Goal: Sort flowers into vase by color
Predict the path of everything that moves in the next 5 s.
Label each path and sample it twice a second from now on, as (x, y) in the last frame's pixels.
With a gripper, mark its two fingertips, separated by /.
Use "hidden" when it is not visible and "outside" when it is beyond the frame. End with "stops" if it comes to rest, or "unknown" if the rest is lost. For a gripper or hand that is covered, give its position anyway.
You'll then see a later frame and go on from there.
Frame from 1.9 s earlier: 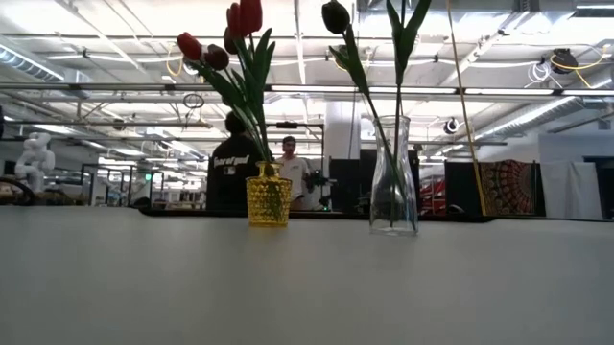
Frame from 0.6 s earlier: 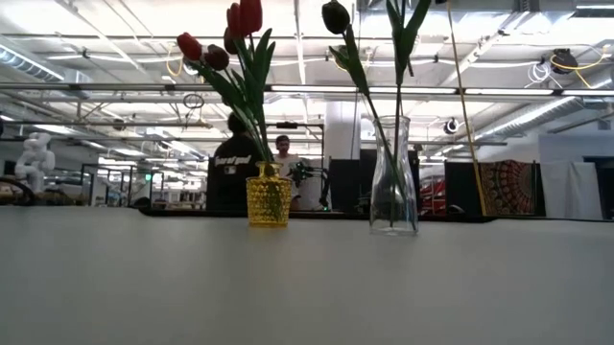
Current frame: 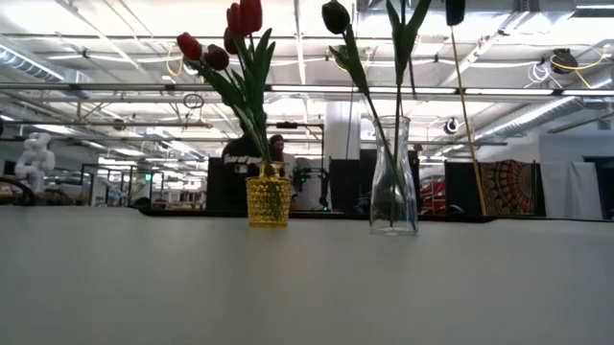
dark tulip with green stem: (405, 14) (395, 16) (385, 21) (376, 36) (374, 44) (373, 52) (371, 77) (369, 98) stops
robot's left gripper: outside outside outside outside outside outside outside outside outside outside (102, 45)/(106, 40)
robot's right gripper: outside outside (379, 12)/(379, 12) (367, 27)/(367, 27) (365, 33)/(365, 33) (364, 27)/(366, 34) (363, 11)/(366, 28) outside/(383, 3) outside outside outside

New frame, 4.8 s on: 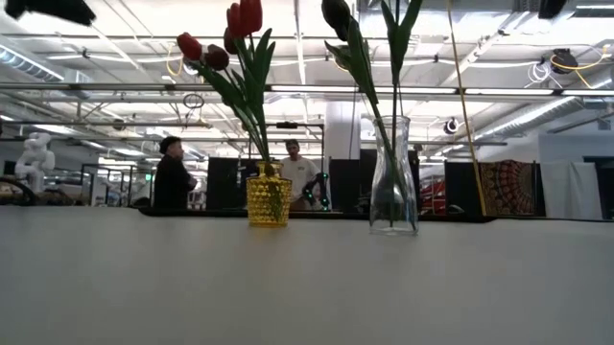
robot's left gripper: (91, 21)/(95, 15) (121, 76)/(125, 69) (129, 95)/(133, 87) (131, 125)/(135, 117) (129, 151)/(134, 144) stops
robot's right gripper: outside outside/(497, 20) (485, 18)/(480, 37) (475, 56)/(470, 75) (472, 85)/(468, 102) stops

